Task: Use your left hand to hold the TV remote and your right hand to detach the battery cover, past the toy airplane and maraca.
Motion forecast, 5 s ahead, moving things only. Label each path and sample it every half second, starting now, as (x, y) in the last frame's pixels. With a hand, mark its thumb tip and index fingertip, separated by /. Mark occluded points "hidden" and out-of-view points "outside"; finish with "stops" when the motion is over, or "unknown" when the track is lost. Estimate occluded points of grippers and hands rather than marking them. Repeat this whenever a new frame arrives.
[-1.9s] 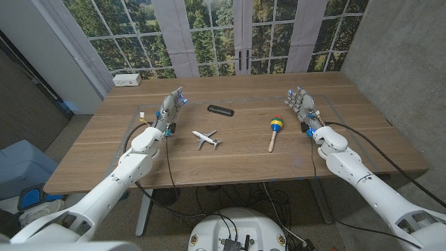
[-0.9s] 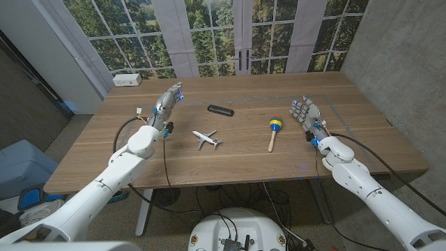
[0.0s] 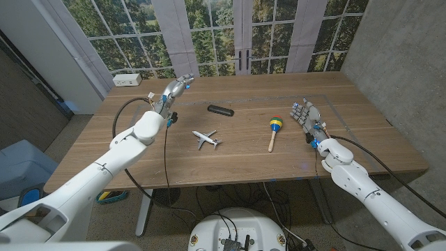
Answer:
left robot hand: (188, 86)/(192, 75) (195, 81)/(196, 73) (202, 78)/(198, 72) (206, 81)/(201, 73) (209, 84)/(206, 75) (211, 87)/(210, 78) (211, 90)/(213, 82) (213, 93)/(216, 86) (214, 98)/(217, 91) (213, 102)/(217, 95) (211, 106)/(217, 97)
right robot hand: (304, 100)/(295, 104) (304, 100)/(295, 105) (305, 100)/(295, 105) (302, 98)/(293, 103) (298, 97)/(291, 101) stops

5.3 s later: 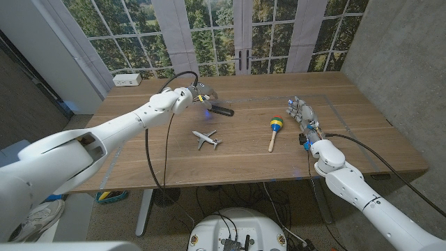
black battery cover: (228, 112) (228, 112) (228, 112) (228, 112) (228, 112) (228, 111) (227, 110) (226, 109) (227, 112) (227, 110) (228, 103)
left robot hand: (210, 108)/(217, 99) (211, 111)/(218, 101) (212, 112)/(219, 103) (213, 113)/(220, 105) (214, 113)/(220, 105) (214, 113)/(219, 105) (214, 114)/(218, 105) (213, 114)/(217, 106) (213, 117)/(216, 108) (213, 115)/(216, 106) (214, 111)/(217, 102)

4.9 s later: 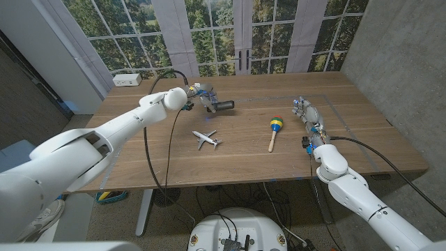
black TV remote: (221, 106) (222, 100) (224, 96) (225, 94) (227, 92) (230, 92) (232, 92) (235, 92) (236, 93) stops
black battery cover: (228, 105) (229, 98) (230, 92) (232, 90) (233, 87) (236, 88) (239, 88) (241, 88) (243, 88) stops
left robot hand: (214, 112)/(217, 102) (216, 107)/(217, 98) (217, 103)/(218, 93) (220, 101)/(220, 91) (222, 100)/(222, 89) (225, 100)/(225, 89) (227, 100)/(227, 89) (229, 100)/(229, 89) (231, 100)/(231, 89) stops
right robot hand: (301, 98)/(295, 102) (297, 97)/(293, 101) (293, 96)/(291, 99) (289, 93)/(287, 97) (285, 91)/(284, 95) (279, 89)/(280, 94) (273, 87)/(276, 92) (266, 86)/(270, 91) (260, 87)/(265, 92) (255, 87)/(261, 92) (252, 86)/(257, 92)

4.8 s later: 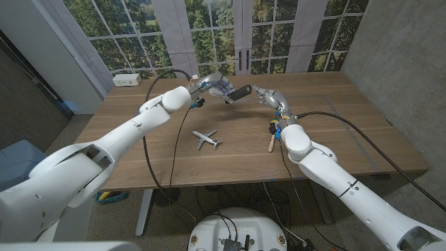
right robot hand: (253, 86)/(259, 91) (249, 86)/(256, 92) (246, 86)/(254, 92) (244, 87)/(251, 92) (242, 88)/(249, 91) (240, 91)/(247, 89) (240, 92)/(246, 89) (241, 92)/(246, 89) (242, 92)/(248, 89) (245, 90)/(251, 88) (246, 88)/(254, 87)

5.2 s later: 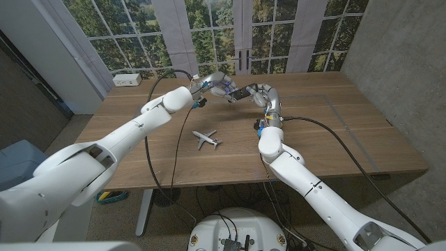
black TV remote: (242, 93) (242, 92) (240, 95) (238, 97) (237, 97) (235, 97) (231, 99) (227, 101) (224, 104) (221, 108) (218, 112)
black battery cover: (252, 89) (252, 87) (255, 86) (258, 86) (259, 85) (261, 85) (263, 86) (262, 90) (260, 97) (258, 103) (257, 108)
left robot hand: (235, 100)/(236, 89) (234, 100)/(236, 89) (231, 101)/(234, 91) (229, 102)/(233, 91) (228, 101)/(232, 91) (225, 101)/(229, 91) (222, 102)/(225, 93) (218, 105)/(222, 95) (216, 109)/(219, 98) (213, 112)/(216, 102) (210, 115)/(213, 106)
right robot hand: (247, 88)/(254, 87) (248, 86)/(256, 87) (256, 83)/(257, 89) (261, 81)/(258, 91) (263, 81)/(259, 91) (264, 80)/(261, 91) (265, 81)/(263, 92) (264, 86)/(263, 96) (261, 92)/(261, 101) (258, 98)/(260, 107) (256, 102)/(259, 111)

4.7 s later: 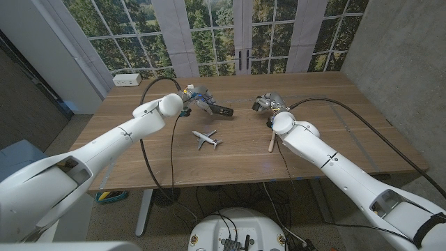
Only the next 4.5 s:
black battery cover: (257, 105) (257, 109) (258, 111) (259, 112) (260, 112) (256, 115) stops
left robot hand: (211, 114)/(215, 104) (209, 117)/(212, 107) (207, 117)/(211, 108) (207, 118)/(211, 109) (208, 118)/(213, 107) (211, 114)/(215, 94) (217, 105)/(215, 86) (221, 96)/(215, 79) (213, 82)/(211, 75) (204, 85)/(206, 70)
right robot hand: (257, 100)/(259, 109) (256, 104)/(259, 113) (256, 106)/(260, 114) (257, 107)/(261, 115) (256, 106)/(261, 113) (253, 103)/(257, 105) (252, 96)/(257, 99) (254, 89)/(261, 96) (263, 83)/(263, 89) (269, 82)/(265, 86)

